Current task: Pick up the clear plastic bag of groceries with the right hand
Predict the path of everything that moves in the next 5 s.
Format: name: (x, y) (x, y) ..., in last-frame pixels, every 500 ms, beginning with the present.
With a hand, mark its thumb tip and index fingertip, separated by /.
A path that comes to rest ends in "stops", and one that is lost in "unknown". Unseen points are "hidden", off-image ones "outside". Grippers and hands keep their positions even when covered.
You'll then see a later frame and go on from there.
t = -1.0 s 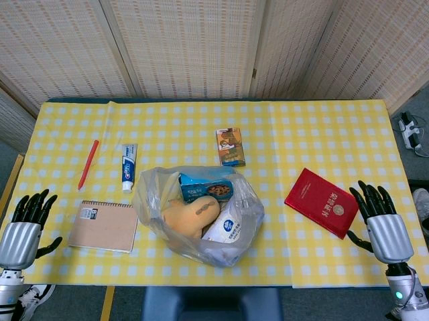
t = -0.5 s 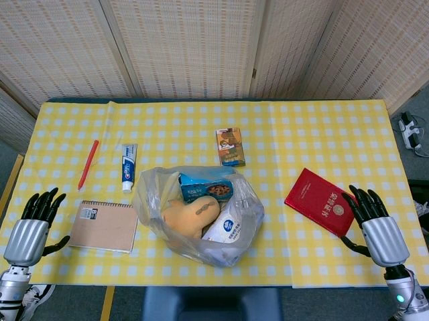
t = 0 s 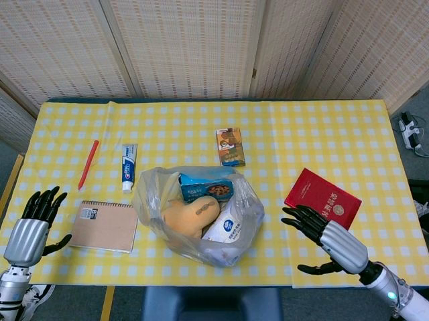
left robot hand: (71, 235)/(66, 193) (64, 233)/(58, 191) (63, 232)/(55, 190) (61, 231)/(53, 189) (59, 231)/(51, 189) (60, 231)/(50, 189) (55, 233)/(44, 189) (47, 234)/(33, 191) (43, 235)/(27, 191) (40, 235)/(23, 191) (38, 235)/(20, 191)
right robot hand: (299, 267)/(282, 220) (280, 267)/(259, 216) (277, 261)/(257, 205) (260, 259)/(237, 201) (244, 260)/(216, 203) (230, 259)/(199, 204) (212, 255)/(182, 202) (191, 255)/(164, 203) (181, 254)/(153, 201) (171, 254)/(142, 201) (159, 257)/(128, 206)

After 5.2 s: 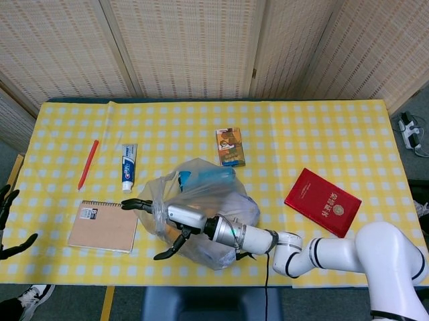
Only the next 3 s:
clear plastic bag of groceries: (199, 213) (198, 217) (189, 224) (184, 220) (182, 213) (184, 210) (185, 231)
left robot hand: (37, 235)/(19, 191) (36, 235)/(17, 191) (35, 235)/(16, 191) (37, 236)/(19, 192) (40, 236)/(23, 192) (40, 236)/(23, 192) (44, 235)/(29, 191)
right robot hand: (154, 258)/(122, 207) (147, 264)/(112, 211) (145, 269)/(105, 209) (154, 238)/(129, 203) (165, 199)/(160, 197) (161, 189)/(156, 193) (176, 199)/(168, 199)

